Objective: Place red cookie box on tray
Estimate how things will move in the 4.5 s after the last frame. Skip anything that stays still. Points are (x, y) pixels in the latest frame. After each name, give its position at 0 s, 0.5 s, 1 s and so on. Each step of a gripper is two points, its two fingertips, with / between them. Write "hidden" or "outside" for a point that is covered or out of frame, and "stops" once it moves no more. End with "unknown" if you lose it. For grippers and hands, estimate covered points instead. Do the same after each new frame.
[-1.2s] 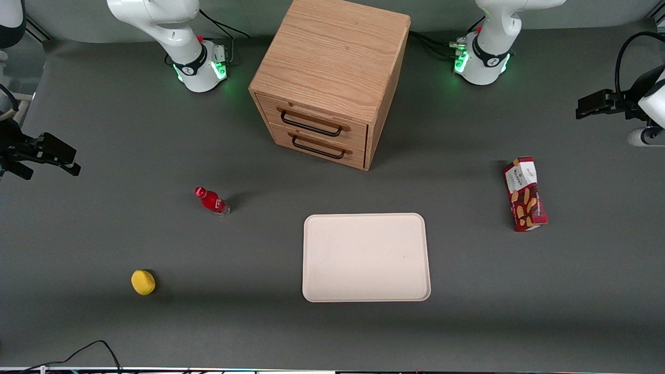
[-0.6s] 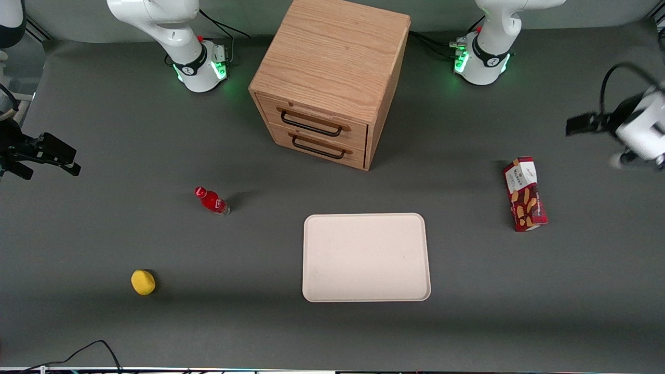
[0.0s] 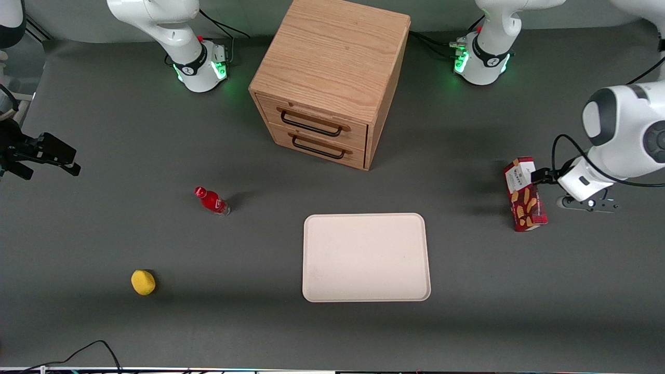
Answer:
red cookie box: (525, 193) (526, 193) (529, 193) (499, 190) (467, 186) (438, 218) (419, 247) stops
right gripper: (532, 173)/(532, 182) (521, 182)/(521, 192) (521, 185)/(522, 195) (490, 182)/(490, 193) (458, 179)/(458, 191) (428, 212)/(429, 223) (424, 225)/(426, 236) (473, 179)/(474, 192) (521, 134)/(522, 147) (556, 101)/(557, 115)

